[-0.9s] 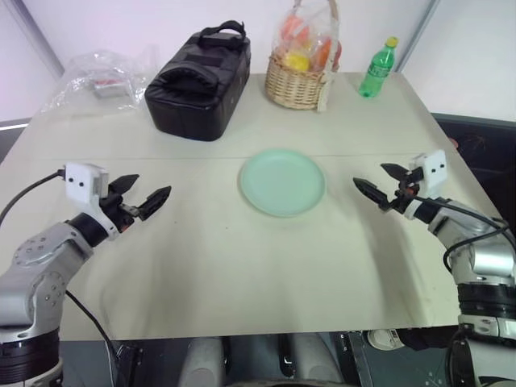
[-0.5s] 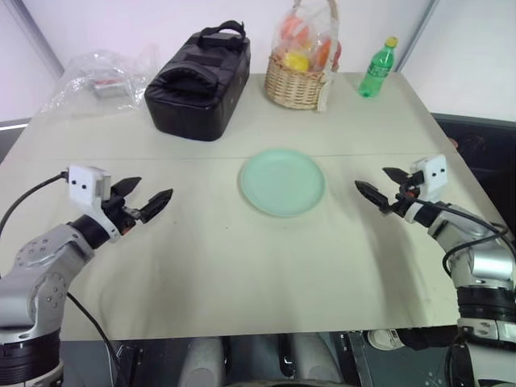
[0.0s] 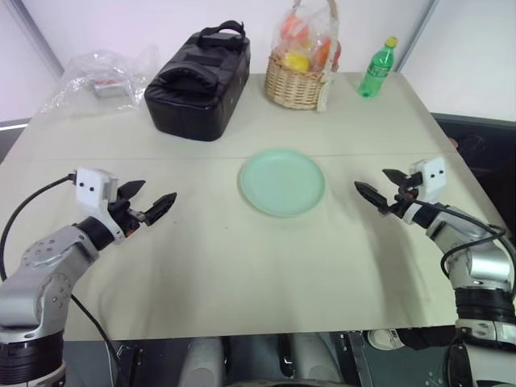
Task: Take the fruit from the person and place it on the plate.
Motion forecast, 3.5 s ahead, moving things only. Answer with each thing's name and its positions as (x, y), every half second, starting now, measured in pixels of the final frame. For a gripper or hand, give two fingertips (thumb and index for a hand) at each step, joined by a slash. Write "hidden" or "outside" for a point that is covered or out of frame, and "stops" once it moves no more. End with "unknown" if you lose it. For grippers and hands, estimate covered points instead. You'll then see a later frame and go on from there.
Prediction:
green apple: hidden (510, 132) (325, 85) (329, 102) (329, 102) (327, 98) (306, 133) (284, 169)
left gripper: (177, 193)/(146, 181) (176, 192)/(144, 180) (175, 188)/(144, 176) (178, 169)/(152, 141) (182, 164)/(156, 135) (185, 163)/(158, 135) (183, 175)/(155, 150) (180, 188)/(152, 162)
right gripper: (354, 181)/(382, 169) (354, 182)/(381, 170) (353, 182)/(381, 170) (342, 159)/(367, 154) (326, 133)/(352, 129) (310, 106)/(337, 102) (290, 142)/(315, 131) (272, 181)/(295, 163)
human hand: outside (493, 135)/(485, 144) (333, 73)/(292, 76) (339, 93)/(293, 95) (343, 95)/(291, 97) (347, 93)/(288, 94) (401, 118)/(375, 121) (480, 153)/(490, 156)

